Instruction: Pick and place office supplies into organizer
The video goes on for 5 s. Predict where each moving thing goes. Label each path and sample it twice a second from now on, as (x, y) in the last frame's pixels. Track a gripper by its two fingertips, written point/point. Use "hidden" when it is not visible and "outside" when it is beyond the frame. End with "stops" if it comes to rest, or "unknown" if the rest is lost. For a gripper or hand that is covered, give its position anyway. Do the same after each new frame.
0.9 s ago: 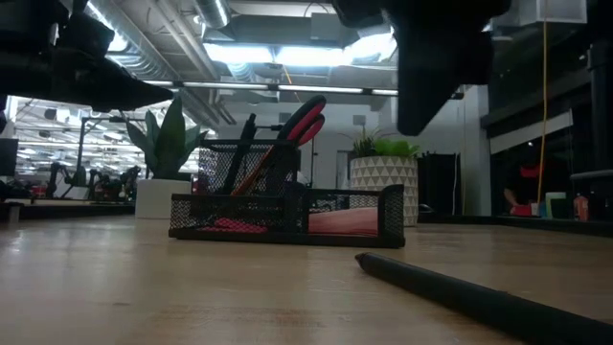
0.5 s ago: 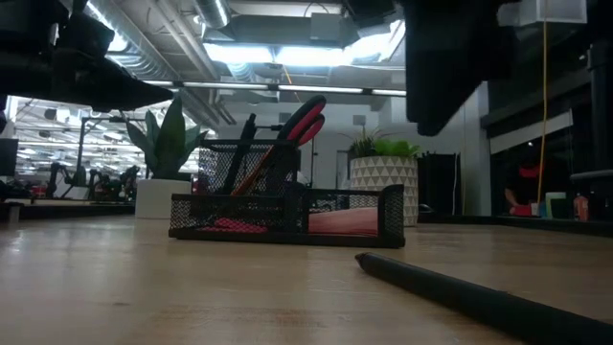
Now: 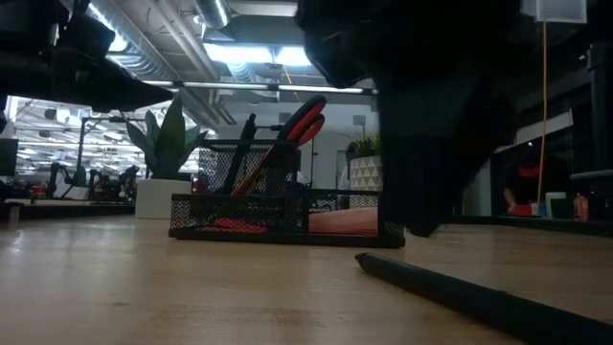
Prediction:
black pen: (500, 309) (496, 307) (522, 305) (527, 272) (521, 263) (477, 232) (372, 168) (267, 104) (210, 86) (221, 120) (231, 134)
robot's right gripper: (397, 205)/(419, 222) (364, 251)/(390, 258) (408, 306)/(433, 301) (448, 294)/(452, 289) (434, 273)/(435, 271) (355, 204)/(357, 204) (258, 64)/(260, 65) (179, 2)/(181, 4) (188, 42)/(189, 43) (208, 77)/(210, 78) (208, 79)/(216, 84)

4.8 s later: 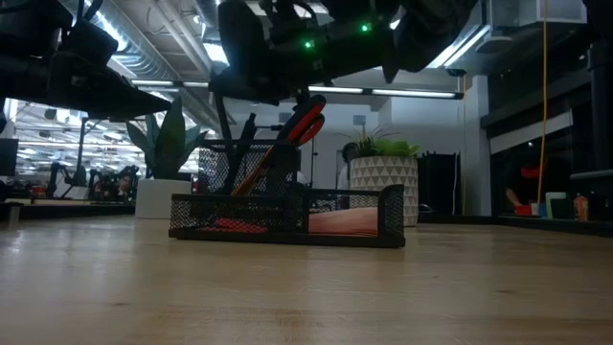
black pen: (224, 125) (240, 149) (250, 163) stops
robot's left gripper: (169, 108)/(169, 108) (169, 108)/(169, 108) (170, 91)/(170, 91) (170, 65)/(170, 65) (167, 79)/(167, 79) stops
robot's right gripper: (210, 80)/(214, 82) (206, 76)/(217, 84) (254, 24)/(254, 25) (326, 50)/(326, 50) (387, 41)/(387, 41) (427, 22)/(427, 22) (465, 56)/(465, 56) (466, 85)/(464, 87) (480, 80)/(478, 81) (530, 51)/(528, 53) (535, 54)/(533, 56)

